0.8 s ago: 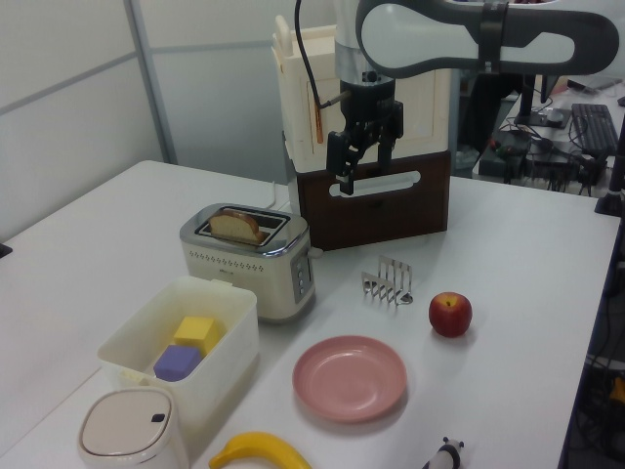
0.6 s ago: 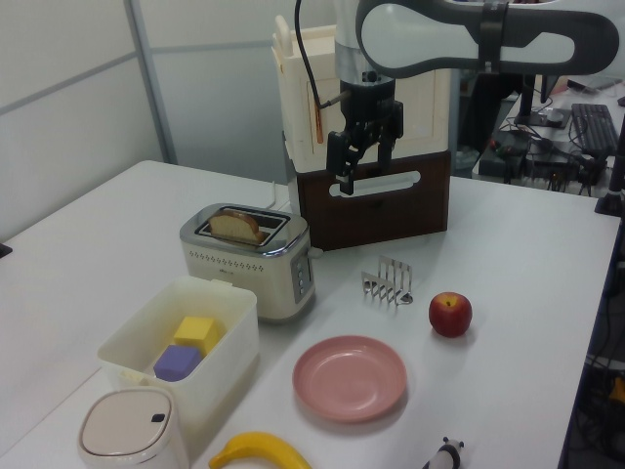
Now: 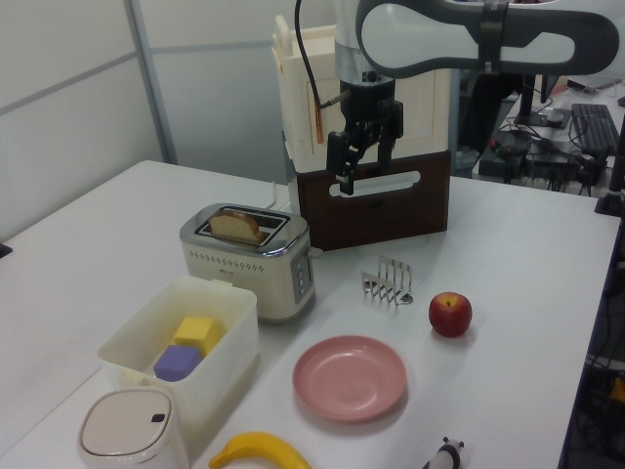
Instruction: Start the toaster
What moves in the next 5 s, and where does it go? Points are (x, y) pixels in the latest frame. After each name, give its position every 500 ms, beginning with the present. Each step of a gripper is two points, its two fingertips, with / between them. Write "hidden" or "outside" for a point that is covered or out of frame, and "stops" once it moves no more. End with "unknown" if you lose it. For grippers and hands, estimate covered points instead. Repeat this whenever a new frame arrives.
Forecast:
toaster lever: (315, 252) (315, 252) (315, 252) (315, 252) (315, 252) (315, 252) (315, 254) (315, 259) (316, 266) (317, 272) (317, 275)
slice of bread: (236, 234) (236, 234) (236, 234) (236, 234) (236, 234) (236, 234) (236, 234) (237, 238) (239, 244) (240, 250) (241, 253)
gripper: (382, 167)/(348, 190) (374, 179)/(356, 191) (361, 184)/(361, 184) (342, 213)/(342, 213) (332, 251)/(331, 252) (322, 253)/(322, 253) (322, 251)/(322, 252) (321, 254)/(321, 254) (323, 259)/(322, 260) (324, 265)/(323, 266) (324, 269)/(324, 270)

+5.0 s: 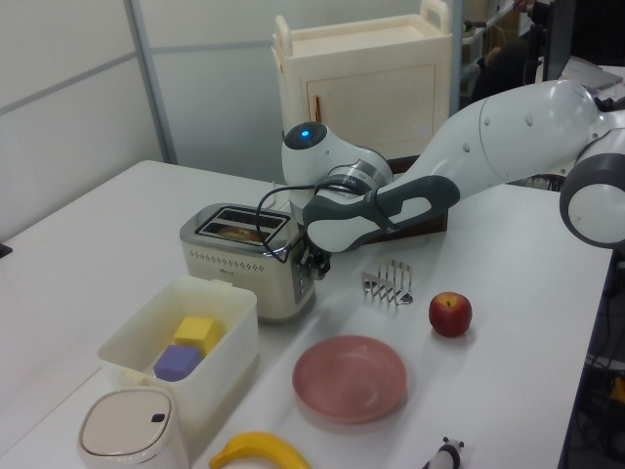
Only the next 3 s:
toaster lever: (317, 276) (317, 276) (316, 254) stops
slice of bread: (241, 253) (241, 253) (237, 235) stops
gripper: (324, 269)/(324, 270) (324, 269)/(324, 269) (337, 233)/(337, 233) (338, 197)/(338, 197) (355, 176)/(355, 176) (357, 178)/(353, 181) (365, 178)/(337, 196)

